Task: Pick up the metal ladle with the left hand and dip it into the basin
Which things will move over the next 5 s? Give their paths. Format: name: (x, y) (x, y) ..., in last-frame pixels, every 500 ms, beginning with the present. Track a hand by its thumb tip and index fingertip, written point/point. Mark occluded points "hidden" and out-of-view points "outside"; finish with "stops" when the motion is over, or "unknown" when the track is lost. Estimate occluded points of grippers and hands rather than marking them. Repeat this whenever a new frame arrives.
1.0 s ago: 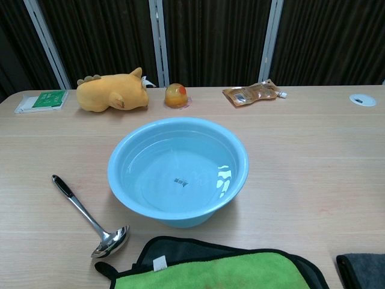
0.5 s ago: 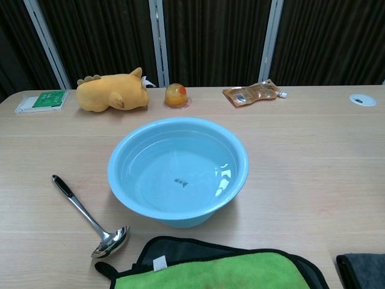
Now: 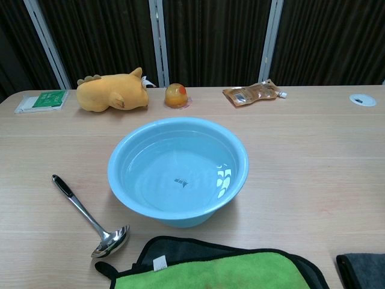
metal ladle with black handle: (92, 221) (92, 221) (92, 221) (92, 221) (92, 221) (92, 221) (92, 221) (91, 220) (90, 214) (84, 231) (78, 232)
left robot hand: outside (2, 180)/(16, 163) (23, 189)/(38, 171) (48, 198)/(62, 180) (70, 200)/(81, 185) (73, 206)/(81, 194) (73, 211)/(81, 199) (72, 207)/(76, 200) (66, 205)/(68, 200) (42, 216)/(47, 209) (19, 218)/(26, 209)

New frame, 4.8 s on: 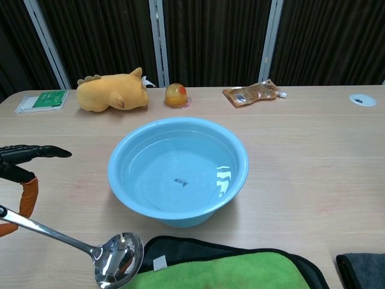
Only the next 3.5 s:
metal ladle with black handle: (76, 243) (81, 217) (93, 159) (116, 141) (142, 137) (161, 158) (167, 168) (164, 162)
left robot hand: (17, 226)/(23, 218) (23, 205)/(29, 196) (56, 156)/(59, 149) (80, 132)/(84, 126) (108, 124)/(110, 119) (127, 141)/(130, 136) (135, 151)/(137, 145) (128, 144)/(130, 139)

